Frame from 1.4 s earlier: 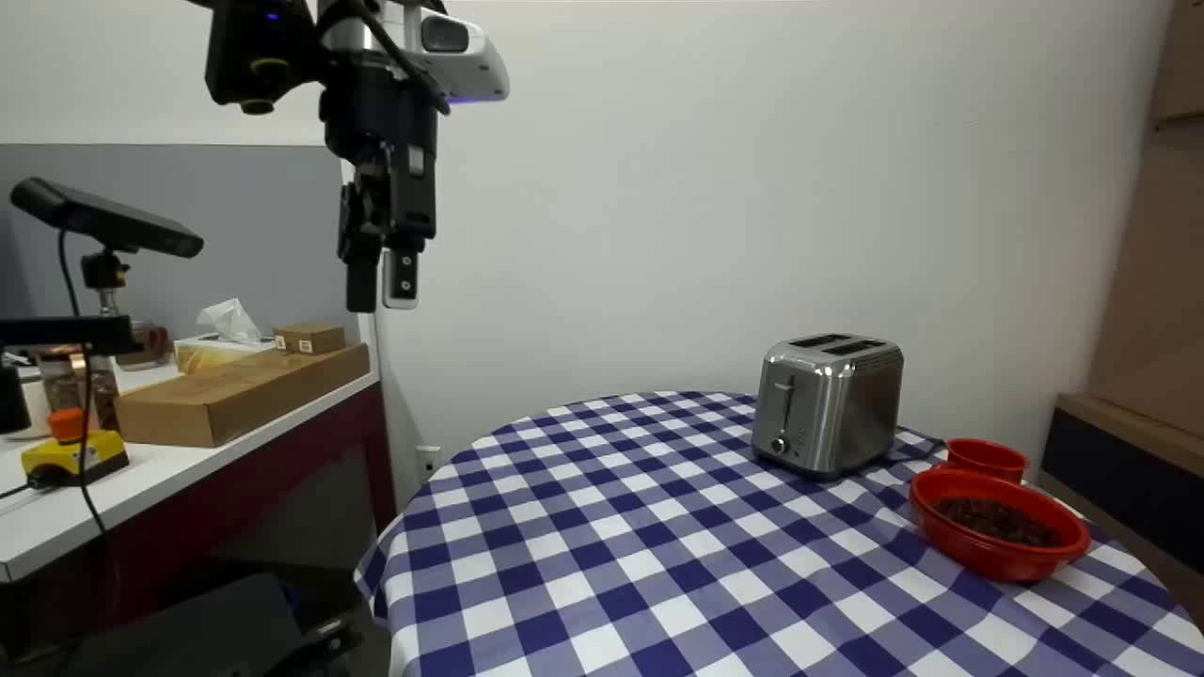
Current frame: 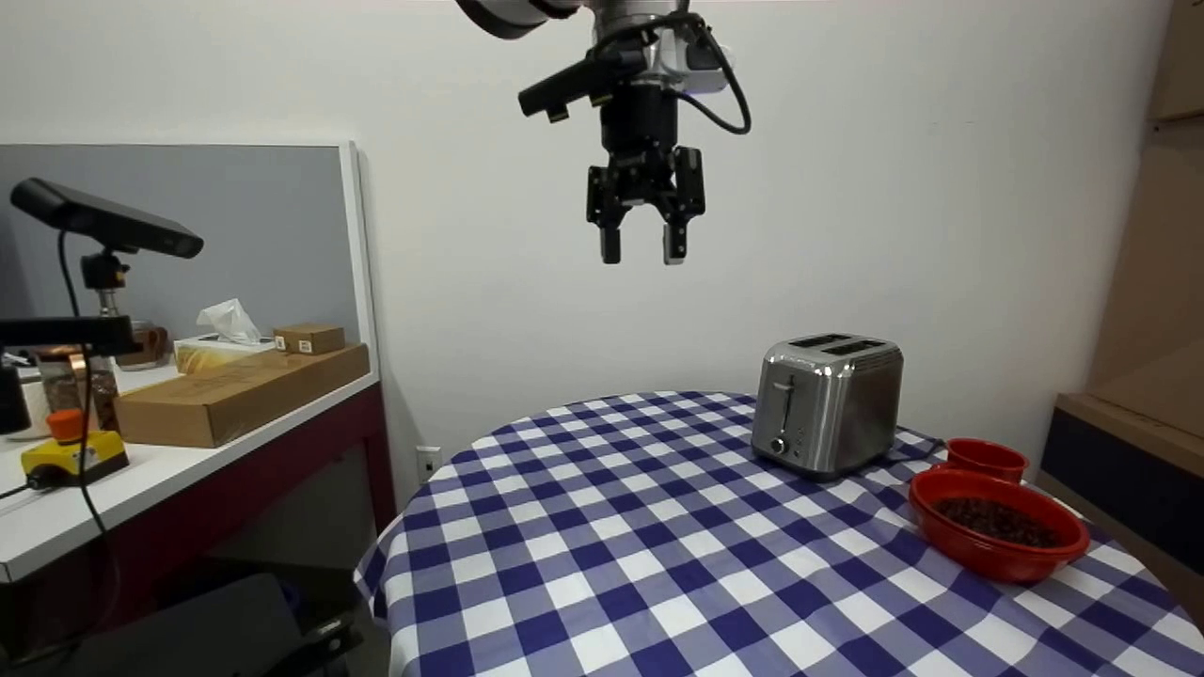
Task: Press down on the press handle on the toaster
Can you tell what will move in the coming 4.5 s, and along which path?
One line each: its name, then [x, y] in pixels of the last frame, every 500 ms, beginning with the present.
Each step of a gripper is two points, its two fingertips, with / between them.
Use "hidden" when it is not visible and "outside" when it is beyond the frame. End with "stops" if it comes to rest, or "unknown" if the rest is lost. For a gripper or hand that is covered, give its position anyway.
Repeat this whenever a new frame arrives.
toaster press lever: [781, 385] [781, 385] [781, 385] [781, 385] [781, 385] [781, 389] [780, 412] [779, 425] stops
gripper: [674, 266]/[617, 266] [770, 272]/[709, 280] [797, 303]/[745, 306] [795, 322]/[775, 322] [789, 345]/[788, 345] [786, 376]/[786, 376] [787, 406]/[786, 406] [782, 429]/[782, 429] [770, 443]/[755, 441] [753, 399]/[713, 386]

